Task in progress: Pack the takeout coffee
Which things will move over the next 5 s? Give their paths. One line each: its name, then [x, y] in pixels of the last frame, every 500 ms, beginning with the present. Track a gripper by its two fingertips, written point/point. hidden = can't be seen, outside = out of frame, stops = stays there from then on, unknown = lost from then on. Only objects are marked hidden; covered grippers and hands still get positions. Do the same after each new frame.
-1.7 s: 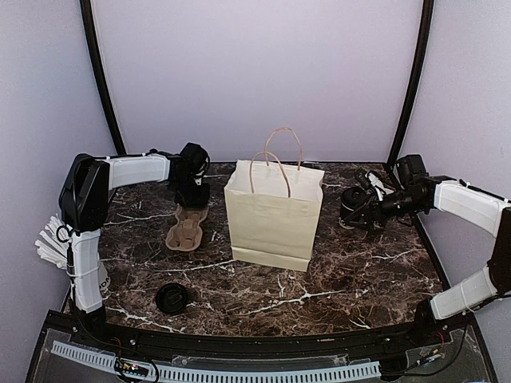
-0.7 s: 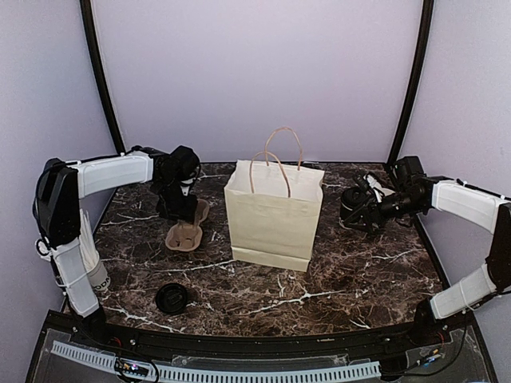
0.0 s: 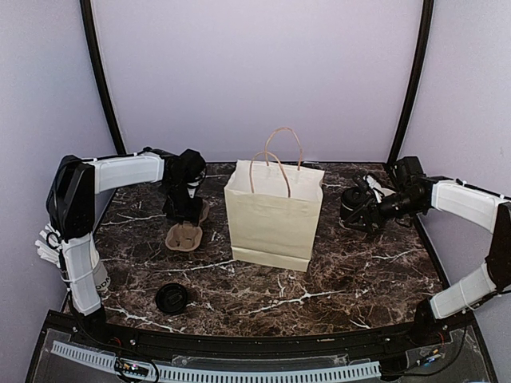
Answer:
brown cardboard cup carrier: [187, 226] [188, 225] [188, 224] [188, 220] [187, 223] [190, 228] [195, 217] [196, 223] [197, 230] stops
robot's left gripper: [181, 222]/[197, 225] [181, 224]/[194, 226] [184, 223]/[195, 224] [184, 222]/[193, 224] [184, 226]/[192, 227] [187, 228]/[195, 231] [192, 217]/[200, 220] [192, 229]/[203, 234] stops

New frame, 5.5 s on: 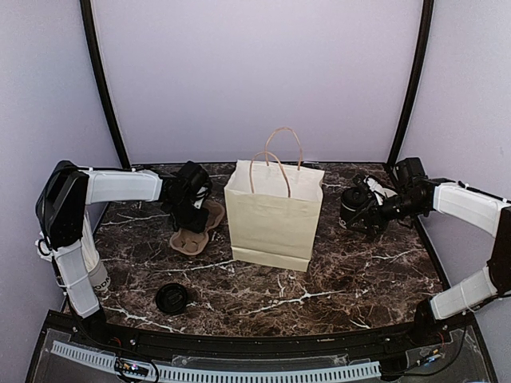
cream paper bag: [273, 213] [273, 213] [273, 213] [273, 214] [277, 202] [277, 225] [275, 236] [271, 237] stops
brown cardboard cup carrier: [197, 227] [197, 218] [196, 208] [197, 206] [192, 192] [169, 147] [202, 139] [237, 148] [262, 154] [275, 147] [271, 144]
robot's left gripper: [194, 227]/[203, 230] [193, 215]/[202, 218] [194, 207]/[203, 210] [195, 205]/[203, 208] [191, 198]/[199, 201] [162, 141]/[168, 144] [175, 133]/[175, 139] [240, 152]/[241, 162] [256, 154]/[258, 164] [272, 149]/[273, 159] [264, 140]/[268, 147]
robot's right gripper: [348, 226]/[358, 213] [346, 194]/[355, 181] [305, 175]/[310, 159] [290, 170]/[293, 163] [293, 169]/[293, 169] [290, 184]/[290, 184] [282, 198]/[282, 197] [279, 205]/[279, 198] [290, 193]/[290, 174] [315, 199]/[313, 179] [304, 230]/[298, 205]

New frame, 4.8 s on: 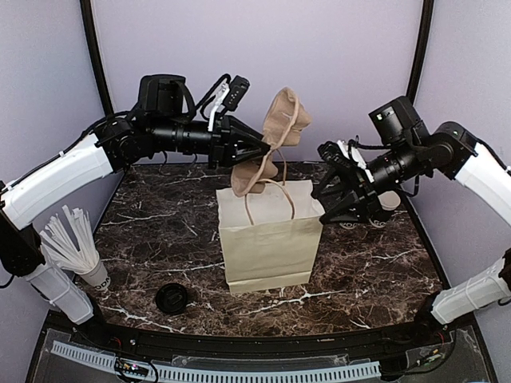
cream paper bag: [269, 235] [270, 236] [271, 237] [269, 238] [267, 239] [263, 240] [260, 240] [258, 240] stops
brown cardboard cup carrier: [270, 142] [274, 149] [279, 156] [272, 178] [266, 197] [263, 203] [262, 208] [260, 210] [258, 210] [255, 214] [254, 221]
robot's left gripper: [265, 142]/[268, 149] [266, 138]/[269, 145] [275, 151]/[279, 157] [272, 178]/[275, 184] [261, 192]/[266, 198] [260, 199]/[265, 206] [259, 208]/[264, 216] [258, 209]/[263, 217] [256, 209]/[261, 217] [251, 213]/[257, 220] [251, 222]/[258, 229]
robot's right gripper: [321, 222]/[313, 197] [285, 228]/[282, 214] [284, 239]/[284, 237] [287, 237]/[286, 235] [300, 240]/[294, 225] [328, 180]/[327, 166] [314, 199]/[317, 183] [307, 204]/[309, 193] [306, 195]/[306, 195] [307, 190]/[307, 190] [307, 187]/[307, 187]

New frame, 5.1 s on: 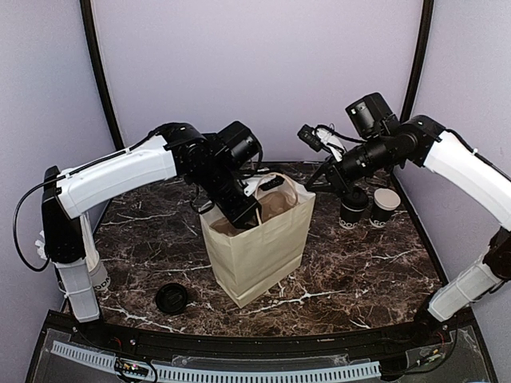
cream paper bag: [256, 237] [256, 235] [259, 235] [264, 237] [265, 240] [262, 244] stops
brown cardboard cup carrier: [255, 221] [255, 223] [257, 227] [260, 230] [260, 237] [259, 243] hidden hidden hidden hidden hidden
robot's left gripper: [252, 222]/[259, 229] [254, 227]/[261, 234] [254, 227]/[261, 234] [257, 229]/[264, 236] [261, 235]/[267, 241] [260, 247]/[267, 255] [259, 259]/[265, 267] [257, 271]/[263, 279] [258, 278]/[264, 285] [262, 276]/[268, 283] [263, 268]/[273, 279]
robot's right gripper: [307, 187]/[307, 187] [312, 196]/[313, 183] [292, 215]/[289, 192] [303, 229]/[302, 228] [293, 241]/[291, 238] [294, 238]/[282, 215] [328, 218]/[313, 184] [322, 229]/[308, 197] stops

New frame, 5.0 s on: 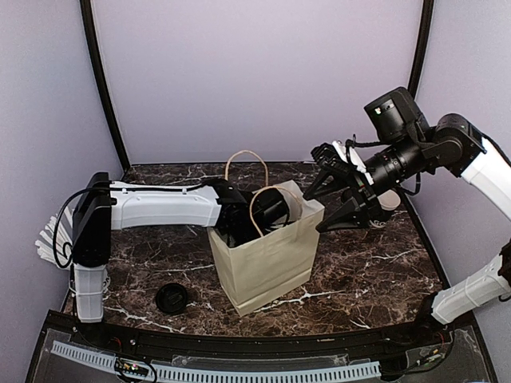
cream paper bag: [265, 247] [259, 247] [253, 248] [247, 248] [230, 274] [213, 301] [215, 302] [232, 295] [255, 258] [275, 224] [275, 224]
robot's left gripper: [264, 266]/[274, 278] [268, 240]/[281, 255] [259, 186]/[284, 213] [239, 164]/[265, 192] [202, 159]/[232, 183] [195, 139]/[230, 162] [175, 197]/[189, 226] [230, 245]/[231, 246] [267, 191]/[268, 192] [251, 179]/[263, 191] [230, 139]/[248, 145]
robot's right gripper: [318, 229]/[306, 198] [321, 220]/[312, 190] [335, 213]/[331, 184] [342, 212]/[344, 189] [342, 213]/[343, 191] [337, 212]/[334, 192] [336, 218]/[331, 198] [335, 223]/[330, 202] [336, 197]/[326, 170] [312, 209]/[300, 185] [303, 180]/[296, 155]

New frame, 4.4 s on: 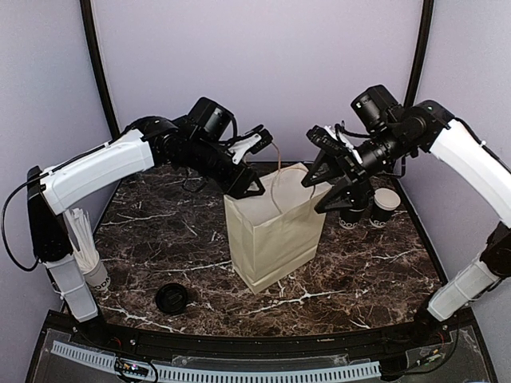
cream paper bag: [275, 224] [275, 224] [275, 224] [269, 195] [267, 179] [271, 191] [282, 206] [293, 222] [292, 218] [288, 208] [275, 182]
robot's left gripper: [252, 182]/[263, 193] [231, 144]/[250, 152] [251, 154]/[257, 154] [254, 113]/[254, 113] [249, 94]/[250, 94] [253, 105]/[254, 105] [240, 106]/[264, 110] [242, 134]/[258, 138] [277, 152]/[284, 152] [279, 127]/[280, 127] [265, 92]/[265, 92]
robot's right gripper: [317, 210]/[304, 185] [304, 183]/[295, 158] [298, 181]/[296, 171] [293, 135]/[293, 135] [291, 116]/[291, 116] [291, 116]/[291, 116] [296, 135]/[290, 102] [322, 174]/[312, 142] [318, 195]/[316, 185] [309, 145]/[309, 145] [309, 123]/[309, 123]

